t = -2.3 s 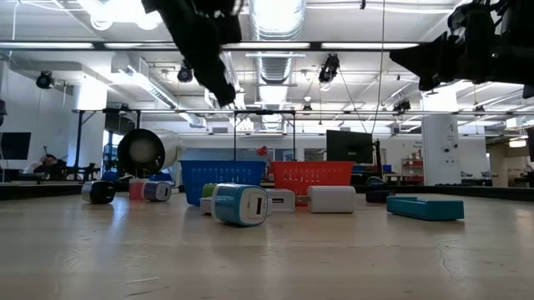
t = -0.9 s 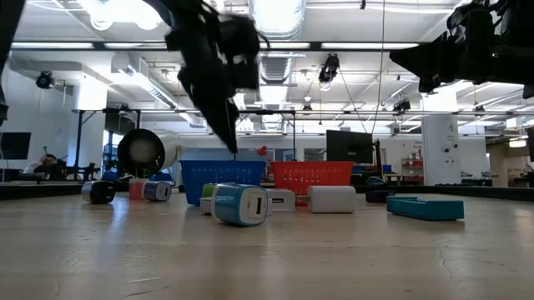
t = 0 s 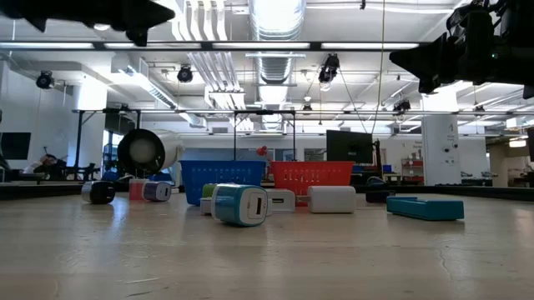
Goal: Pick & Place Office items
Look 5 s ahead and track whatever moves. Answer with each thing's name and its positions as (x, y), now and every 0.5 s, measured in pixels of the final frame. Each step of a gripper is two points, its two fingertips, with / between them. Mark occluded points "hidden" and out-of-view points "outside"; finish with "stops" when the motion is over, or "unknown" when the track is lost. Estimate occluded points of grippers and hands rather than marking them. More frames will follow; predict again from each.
robot's left gripper: (176, 16)/(176, 15) (165, 61)/(165, 61) (161, 82)/(161, 82) (160, 99)/(160, 99) (158, 110)/(158, 110) (158, 112)/(158, 112) (155, 113)/(154, 113) (155, 111)/(154, 111) (159, 95)/(159, 94) (158, 101)/(158, 101) (160, 95)/(159, 94)
robot's right gripper: (388, 57)/(388, 57) (388, 57)/(388, 57) (387, 62)/(387, 62) (386, 67)/(386, 67) (385, 70)/(385, 70) (385, 79)/(385, 79) (386, 83)/(386, 83) (387, 80)/(387, 80) (359, 52)/(359, 52) (327, 112)/(326, 114) (340, 153)/(330, 154)

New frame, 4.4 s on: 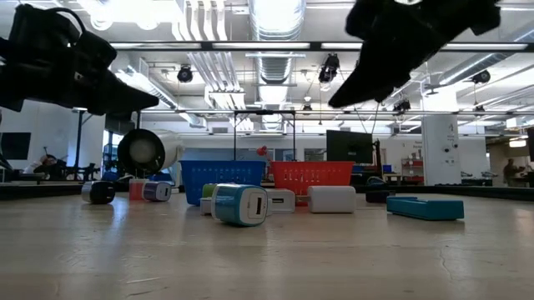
white USB wall charger: (330, 199) (330, 199) (330, 199) (331, 199) (335, 193) (339, 122) (347, 30) (374, 35) (400, 39) (406, 42) (382, 70)
robot's left gripper: (158, 102)/(158, 102) (160, 94)/(159, 94) (160, 95)/(159, 95) (160, 96)/(159, 95) (161, 85)/(161, 85) (162, 84)/(161, 84) (162, 85)/(161, 85) (166, 96)/(166, 96) (165, 99)/(165, 98) (164, 107)/(164, 107) (165, 102)/(165, 102)
robot's right gripper: (330, 106)/(330, 108) (337, 139)/(329, 142) (338, 169)/(325, 167) (341, 196)/(327, 191) (337, 213)/(325, 211) (339, 126)/(325, 136) (350, 10)/(335, 26) (370, 33)/(362, 43) (393, 34)/(386, 42) (405, 32)/(397, 40) (375, 71)/(373, 78)

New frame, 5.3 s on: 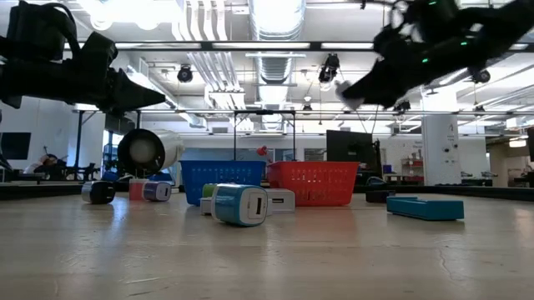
robot's left gripper: (165, 99)/(165, 99) (165, 99)/(165, 98) (165, 99)/(165, 98) (165, 99)/(165, 99) (165, 100)/(165, 99) (164, 106)/(164, 106) (164, 106)/(164, 106) (164, 106)/(164, 106) (164, 107)/(164, 106) (163, 109)/(163, 109) (163, 113)/(163, 113)
robot's right gripper: (341, 96)/(341, 101) (302, 143)/(302, 145) (298, 173)/(296, 175) (302, 69)/(298, 80) (384, 28)/(380, 33) (400, 42)/(400, 42) (399, 44)/(399, 44) (393, 59)/(393, 59) (385, 87)/(385, 87) (394, 140)/(395, 142) (372, 168)/(378, 172)

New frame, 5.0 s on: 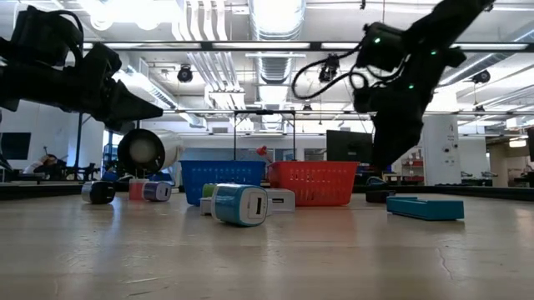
small black rectangular item: (380, 197) (380, 197) (380, 197) (380, 196) (332, 108) (282, 51) (259, 40) (235, 30) (212, 19) (212, 21) (213, 25)
robot's left gripper: (163, 113)/(163, 113) (162, 114)/(162, 114) (162, 115)/(162, 114) (162, 115)/(162, 115) (165, 98)/(165, 98) (176, 62)/(173, 54) (193, 31)/(191, 44) (205, 7)/(209, 29) (209, 11)/(211, 34) (211, 10)/(215, 29) (211, 15)/(214, 27)
robot's right gripper: (372, 168)/(378, 172) (378, 202)/(383, 198) (374, 193)/(376, 191) (378, 186)/(378, 186) (332, 101)/(332, 102) (285, 44)/(285, 46) (255, 31)/(255, 34) (217, 13)/(217, 17) (215, 14)/(215, 18) stops

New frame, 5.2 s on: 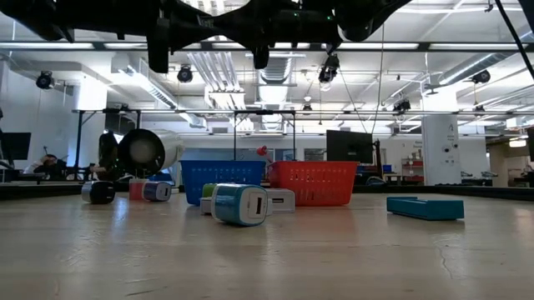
small black rectangular item: (214, 26) (214, 23) (191, 37) (167, 52) (164, 58) (164, 63) hidden hidden hidden hidden hidden
robot's left gripper: (212, 18)/(214, 31) (207, 17)/(210, 28) (176, 28)/(174, 28) (160, 53)/(155, 48) (151, 83)/(145, 79) (156, 68)/(151, 62) (201, 112)/(195, 111) (232, 158)/(228, 160) (235, 148)/(227, 150) (205, 62)/(199, 57) (161, 65)/(161, 65)
robot's right gripper: (215, 19)/(215, 25) (227, 1)/(227, 20) (300, 15)/(296, 27) (372, 35)/(365, 45) (386, 44)/(385, 44) (380, 44)/(380, 45) (375, 52)/(375, 52) stops

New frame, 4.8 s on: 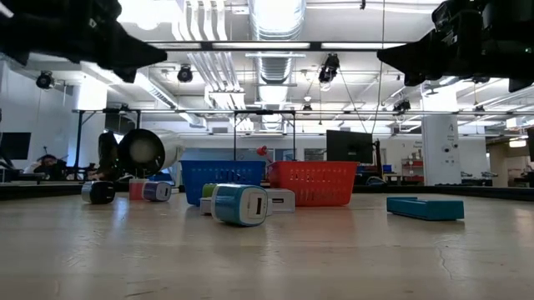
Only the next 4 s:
robot's left gripper: (167, 56)/(167, 56) (159, 84)/(159, 84) (157, 94)/(157, 94) (158, 96)/(158, 96) (152, 123)/(152, 123) (159, 136)/(148, 139) (164, 172)/(146, 171) (169, 189)/(149, 190) (162, 196)/(149, 197)

